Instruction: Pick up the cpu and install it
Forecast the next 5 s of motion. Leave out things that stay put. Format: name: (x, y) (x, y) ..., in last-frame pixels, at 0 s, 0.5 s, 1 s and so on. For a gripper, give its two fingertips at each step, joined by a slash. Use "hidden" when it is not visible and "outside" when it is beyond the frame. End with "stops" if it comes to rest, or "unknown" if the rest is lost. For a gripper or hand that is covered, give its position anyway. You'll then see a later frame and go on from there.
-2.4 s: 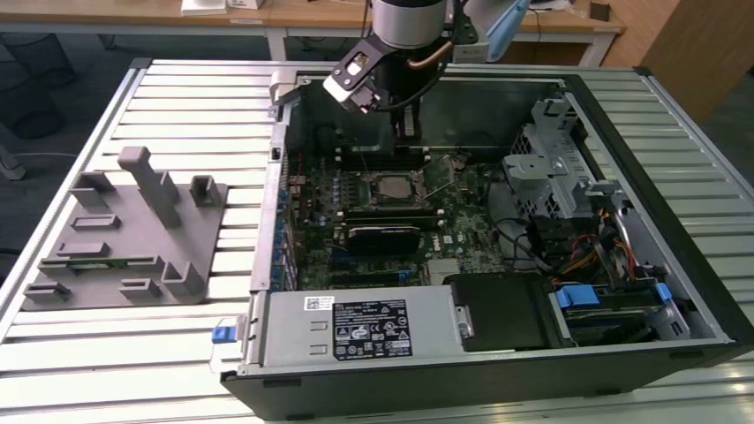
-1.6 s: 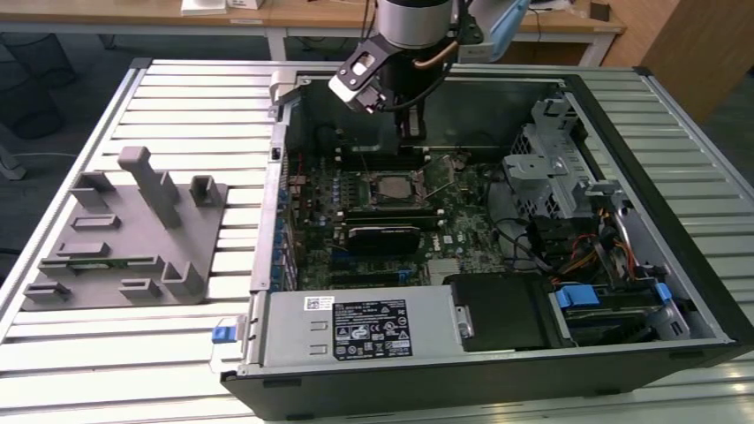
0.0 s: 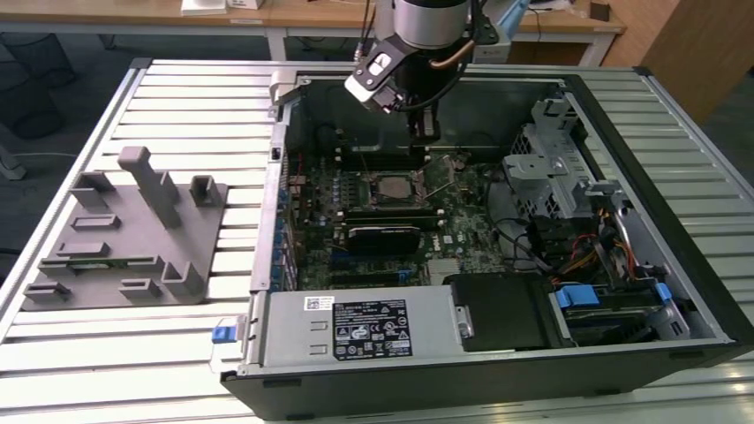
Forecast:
gripper: (416, 161)/(416, 160) (419, 161)/(419, 160) (422, 161)/(422, 160) (425, 160)/(425, 160) (427, 160)/(427, 160) (431, 160)/(431, 160) (435, 160)/(435, 160) (439, 160)/(439, 160) stops

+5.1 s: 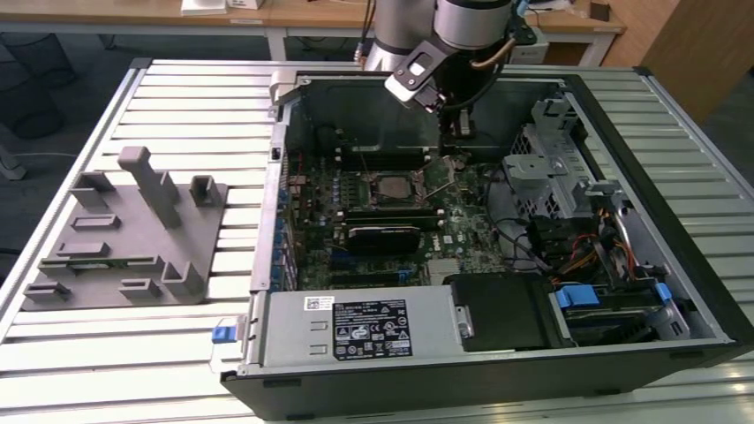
gripper: (443, 160)/(443, 159) (447, 161)/(447, 161) (452, 162)/(452, 162) (457, 164)/(457, 163) (462, 166)/(462, 166) (465, 169)/(465, 169) (466, 172)/(466, 172) stops

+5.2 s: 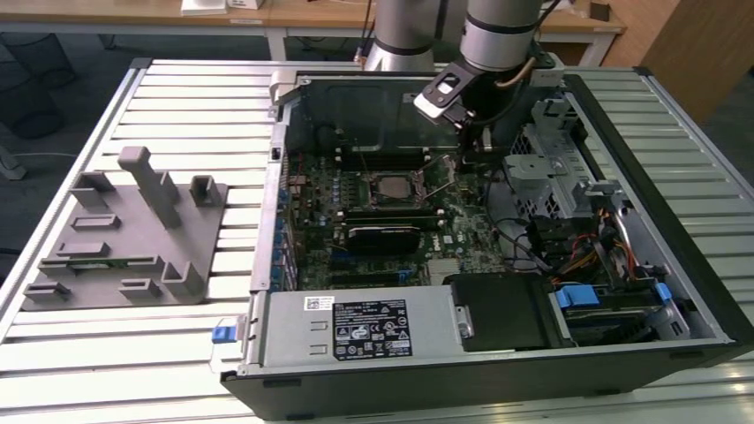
metal CPU socket lever: (439, 190) (438, 188) (436, 187) (432, 185) (428, 183) (423, 181) (418, 182) (413, 183) stops
gripper: (461, 177)/(461, 177) (457, 177)/(457, 177) (453, 177)/(453, 177) (445, 177)/(445, 177) (437, 178)/(437, 177) (428, 178)/(428, 178) (418, 178)/(418, 178) (414, 178)/(414, 178) (412, 179)/(412, 179) stops

